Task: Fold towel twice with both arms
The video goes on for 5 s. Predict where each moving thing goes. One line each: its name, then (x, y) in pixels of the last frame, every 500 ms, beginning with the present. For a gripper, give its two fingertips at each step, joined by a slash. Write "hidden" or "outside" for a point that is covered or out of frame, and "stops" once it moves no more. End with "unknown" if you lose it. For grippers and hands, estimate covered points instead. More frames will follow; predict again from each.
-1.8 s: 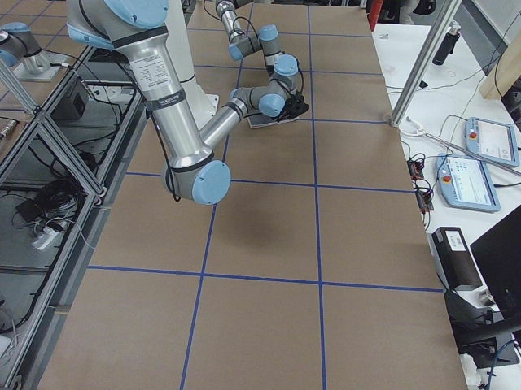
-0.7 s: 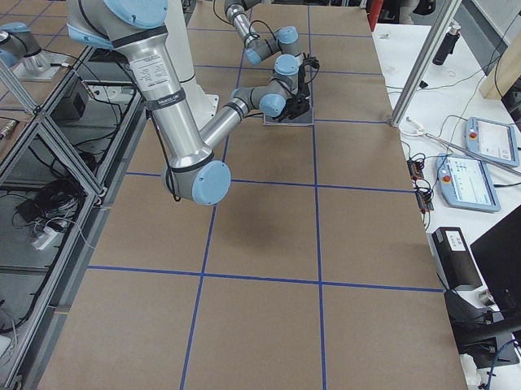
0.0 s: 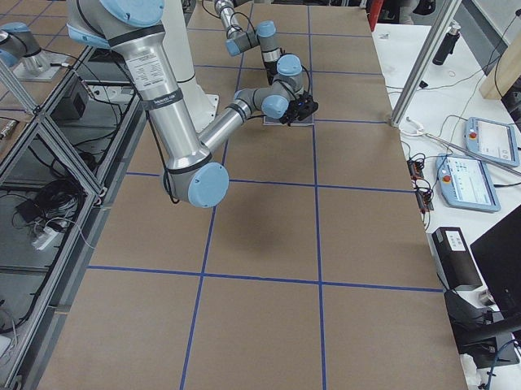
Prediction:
grey towel: (288, 112) (288, 112) (288, 111) (288, 110) (288, 110) (288, 110) (289, 110) (291, 110) (296, 109) (301, 108) (304, 109)
robot's left gripper: (275, 94)/(282, 98) (264, 101)/(270, 105) (263, 104)/(268, 107) (263, 106)/(268, 109) (264, 106)/(268, 109) (265, 106)/(268, 108) (266, 107)/(267, 107) (273, 102)/(274, 102) (293, 99)/(293, 99) (306, 99)/(307, 99) (313, 103)/(313, 103)
robot's right gripper: (306, 113)/(289, 125) (308, 127)/(293, 140) (307, 131)/(292, 144) (306, 134)/(291, 146) stops

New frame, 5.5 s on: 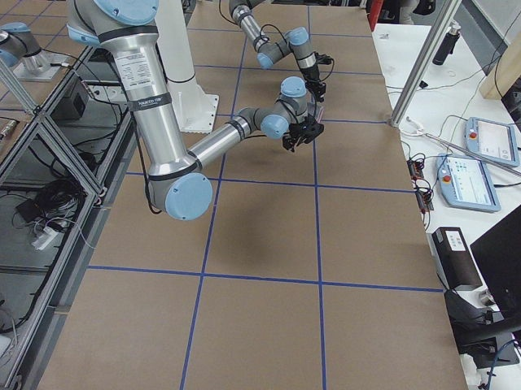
robot's left gripper: (319, 100)/(321, 101) (319, 94)/(329, 96) (311, 104)/(322, 106) (306, 105)/(316, 108) (302, 103)/(312, 106) (301, 96)/(311, 97) (301, 73)/(309, 75) (301, 41)/(303, 49) (306, 13)/(302, 22) outside/(299, 6) outside/(298, 3)
robot's right gripper: (308, 137)/(293, 150) (309, 138)/(294, 150) (312, 136)/(296, 149) (312, 136)/(297, 148) (312, 136)/(297, 148) (313, 135)/(297, 148) (318, 133)/(303, 147) (325, 148)/(317, 167) (326, 170)/(325, 192) (310, 202)/(312, 227) (301, 216)/(301, 242)

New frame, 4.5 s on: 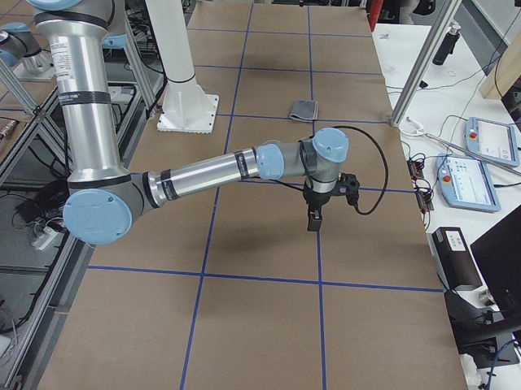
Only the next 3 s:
robot's right gripper: (310, 203)/(311, 228) (301, 216)/(301, 242) stops

